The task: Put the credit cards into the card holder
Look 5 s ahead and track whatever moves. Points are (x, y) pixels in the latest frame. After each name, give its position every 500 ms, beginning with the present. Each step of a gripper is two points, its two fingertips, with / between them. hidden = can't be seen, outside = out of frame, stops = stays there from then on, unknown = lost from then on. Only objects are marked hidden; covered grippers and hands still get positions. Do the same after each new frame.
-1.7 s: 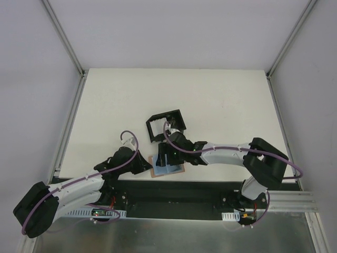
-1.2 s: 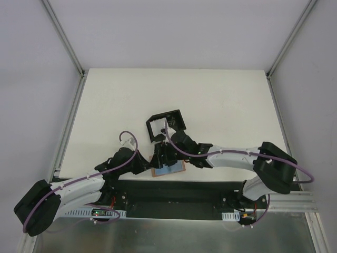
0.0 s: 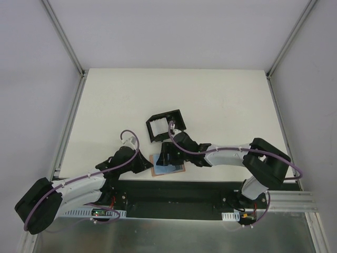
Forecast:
robot's right gripper: (157, 164)/(166, 163) (155, 159)/(163, 157) (170, 161)/(180, 160) (166, 162)/(175, 162) (153, 165)/(161, 164) (155, 158)/(164, 156) (171, 163)/(181, 163) (161, 163)/(170, 163) (152, 164)/(159, 164) (153, 160)/(161, 158) (171, 163)/(181, 163)

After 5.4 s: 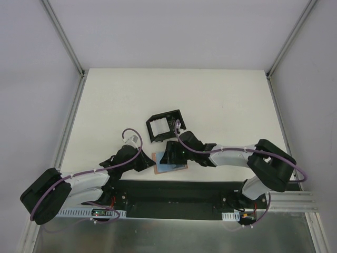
black tray with white card stack: (166, 126) (166, 126) (166, 126) (166, 126) (165, 126) (164, 127) (161, 127) stops
black credit card: hidden hidden hidden hidden hidden hidden hidden hidden (168, 116) (173, 144) (171, 158)
robot's right gripper: (161, 162)/(170, 162) (150, 162)/(157, 160) (170, 145)/(179, 144) (162, 125)/(174, 123) (158, 125)/(170, 124) (157, 126)/(167, 126) (160, 126)/(164, 126) (163, 124)/(164, 124) (168, 118)/(168, 118) (178, 138)/(178, 138) (172, 156)/(172, 156)

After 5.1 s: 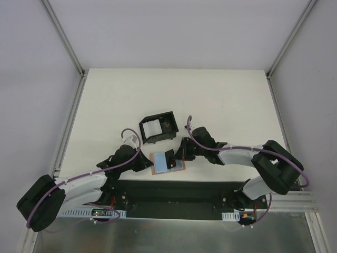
black credit card: (170, 159) (169, 160) (166, 162) (163, 163) (162, 163) (161, 163) (161, 164) (162, 164) hidden hidden (176, 167)
robot's left gripper: (152, 163)/(152, 163) (152, 163)/(153, 163) (153, 163)/(153, 163) (153, 163)/(153, 163) (153, 164)/(153, 164) (153, 163)/(153, 163) (152, 164)/(152, 164) (154, 163)/(154, 163) (162, 159)/(162, 159) (162, 160)/(162, 160) (154, 166)/(155, 166)
robot's right gripper: (173, 158)/(173, 158) (172, 160)/(172, 160) (171, 161)/(171, 161) (164, 163)/(166, 163) (165, 162)/(170, 162) (162, 163)/(166, 163) (168, 159)/(175, 158) (172, 162)/(178, 161) (170, 161)/(176, 160) (179, 157)/(186, 157) (181, 156)/(188, 155)

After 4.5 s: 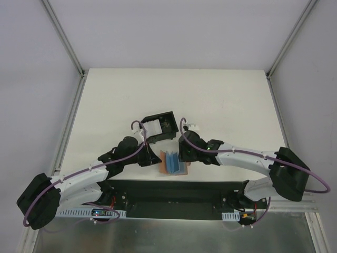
tan card holder with blue sleeves: (173, 163) (170, 167) (167, 165) stops
black tray with white card stack: (158, 128) (158, 128) (158, 128) (158, 128) (164, 127) (175, 128) (175, 128) (175, 128) (175, 128) (172, 129) (170, 130)
robot's left gripper: (161, 160)/(161, 160) (154, 166)/(155, 166) (152, 165)/(152, 165) stops
robot's right gripper: (179, 157)/(186, 156) (181, 156)/(188, 155) (167, 137)/(175, 137) (161, 126)/(168, 125) (169, 124)/(177, 123) (183, 127)/(190, 126) (176, 123)/(185, 122) (170, 127)/(180, 126) (167, 127)/(177, 126) (168, 127)/(174, 126) (170, 126)/(172, 126)

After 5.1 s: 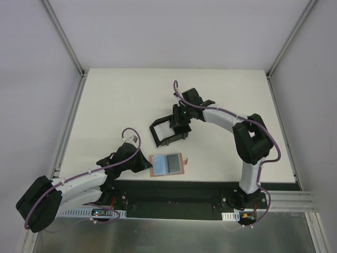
black credit card: (172, 127) (175, 123) (176, 119) (178, 146) (172, 163) (171, 163) (169, 164) (170, 163) (166, 165) stops
robot's right gripper: (171, 126)/(172, 126) (174, 122)/(174, 122) (179, 113)/(179, 113) (181, 146)/(181, 146) (172, 160)/(172, 160) (173, 162)/(173, 162) (172, 162)/(172, 162) (173, 161)/(173, 161) (169, 163)/(169, 163) (167, 162)/(170, 163) (164, 162)/(170, 162)

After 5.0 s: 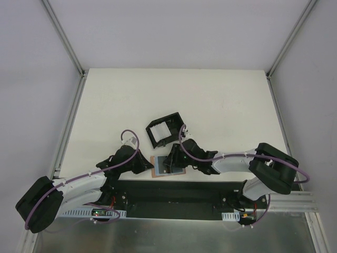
black credit card: (164, 165) (163, 166) (163, 166) (162, 166) (162, 166) (164, 165) (168, 166) (172, 167) (176, 169) (175, 166) (174, 165)
robot's left gripper: (153, 166)/(153, 166) (153, 166)/(153, 166) (153, 166)/(153, 166) (153, 166)/(153, 166) (153, 166)/(153, 166) (157, 163)/(157, 163) (173, 162)/(173, 162) (160, 165)/(161, 165) (154, 169)/(154, 169) (153, 168)/(153, 168) (152, 166)/(152, 166)
robot's right gripper: (164, 162)/(169, 162) (160, 163)/(165, 163) (163, 163)/(169, 163) (162, 165)/(167, 164) (167, 161)/(171, 160) (178, 163)/(179, 163) (178, 163)/(178, 163) (183, 161)/(184, 161) (187, 158)/(188, 158) (175, 140)/(180, 139) (171, 124)/(176, 124)

